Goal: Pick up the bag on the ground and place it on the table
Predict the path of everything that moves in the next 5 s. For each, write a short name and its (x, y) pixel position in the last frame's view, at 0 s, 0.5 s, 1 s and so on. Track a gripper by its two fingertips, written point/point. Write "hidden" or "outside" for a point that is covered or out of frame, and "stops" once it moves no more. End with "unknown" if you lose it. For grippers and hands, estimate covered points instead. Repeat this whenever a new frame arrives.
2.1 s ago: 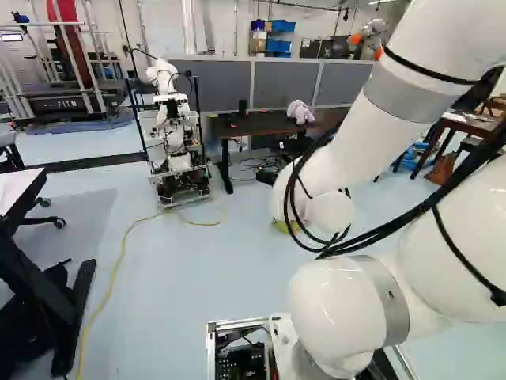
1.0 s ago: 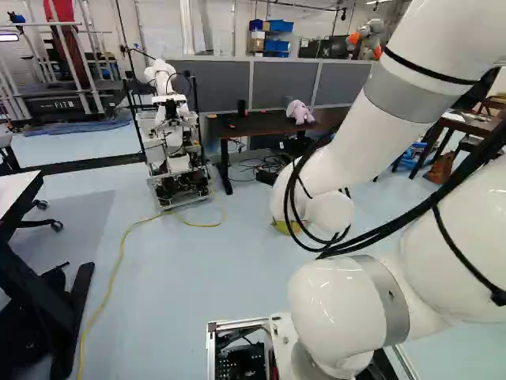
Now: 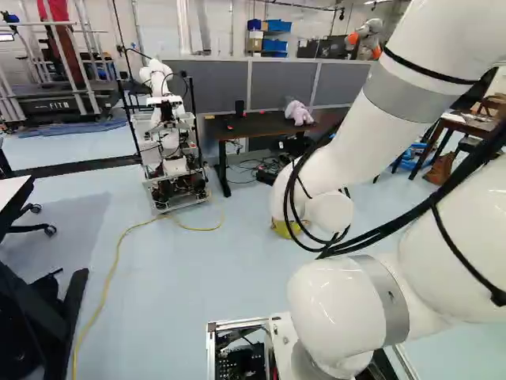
yellow and tan tote bag: (289, 216) (278, 219) (273, 222) (268, 225) (263, 228) (259, 235) (256, 241) (255, 250) (255, 257) (255, 262) (255, 264)

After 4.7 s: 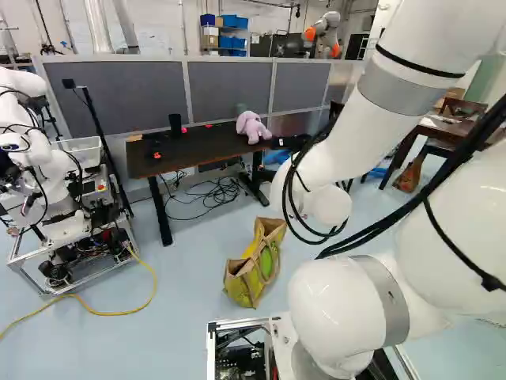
robot's right gripper: (262, 168)/(296, 167) (261, 169)/(294, 168) (260, 176)/(291, 175) (260, 183)/(290, 183) (260, 191)/(289, 192) (257, 199)/(286, 200) (252, 202)/(279, 202) (249, 208)/(276, 208) (249, 218)/(275, 218) (248, 223)/(274, 223) (248, 227)/(273, 228)

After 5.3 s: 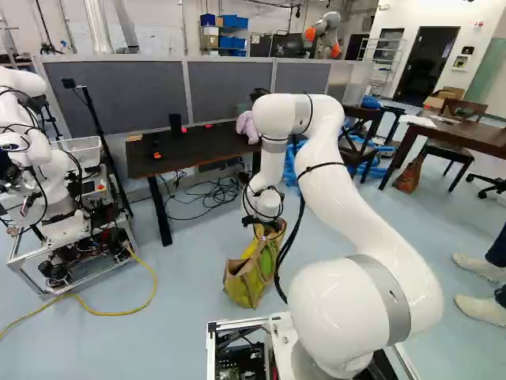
robot's right gripper: (248, 228)/(273, 233) (248, 232)/(272, 240) (247, 236)/(270, 244) (246, 243)/(269, 251) (246, 251)/(269, 259) (248, 253)/(270, 261) (249, 256)/(269, 264) (257, 261)/(260, 262) (258, 258)/(259, 258) (259, 254)/(260, 254) (259, 250)/(260, 250)

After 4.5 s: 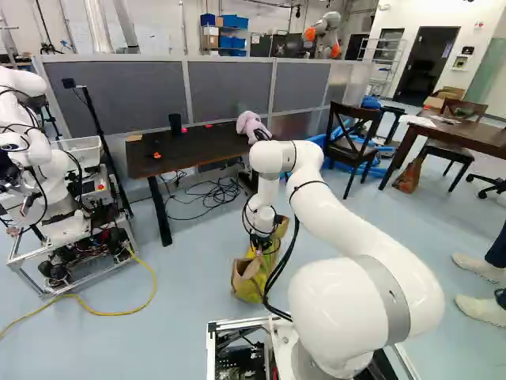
yellow and tan tote bag: (259, 260) (259, 259) (259, 257) (259, 259) (260, 265) (261, 266) (264, 263) (267, 259) (270, 255) (272, 251) (276, 247)
robot's right gripper: (259, 254)/(260, 254) (259, 250)/(260, 250) (259, 248)/(259, 249) (259, 251)/(260, 251) (261, 256)/(262, 256) (263, 257)/(264, 257) (264, 253)/(265, 253) (269, 248)/(270, 248) (271, 244)/(272, 244) (273, 241)/(274, 241) (276, 237)/(277, 237)

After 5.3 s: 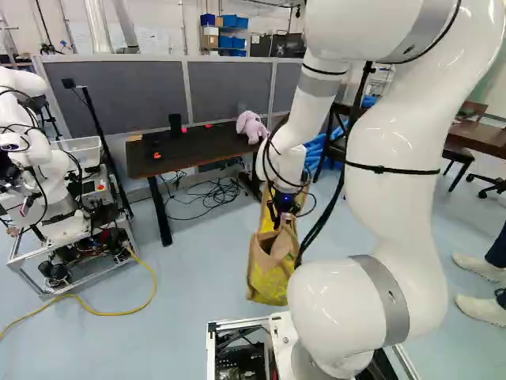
yellow and tan tote bag: (278, 243) (280, 235) (281, 226) (283, 218) (284, 211) (285, 205) (284, 204) stops
robot's right gripper: (278, 233)/(279, 233) (280, 226)/(281, 226) (282, 217)/(283, 217) (283, 208)/(284, 208) (285, 201)/(286, 201) (285, 195)/(287, 195) stops

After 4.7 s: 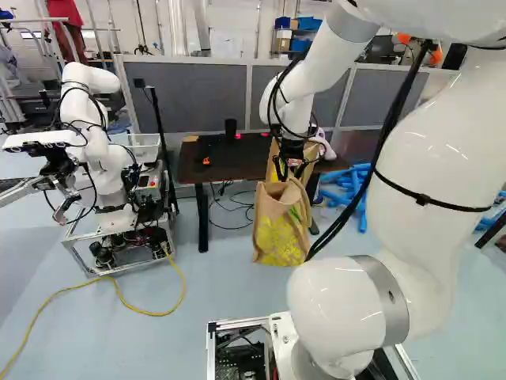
yellow and tan tote bag: (285, 204) (285, 198) (286, 192) (289, 186) (291, 182) stops
robot's right gripper: (285, 195)/(286, 195) (285, 190)/(286, 191) (287, 183)/(288, 183) (289, 176)/(291, 177) (293, 170)/(294, 170) stops

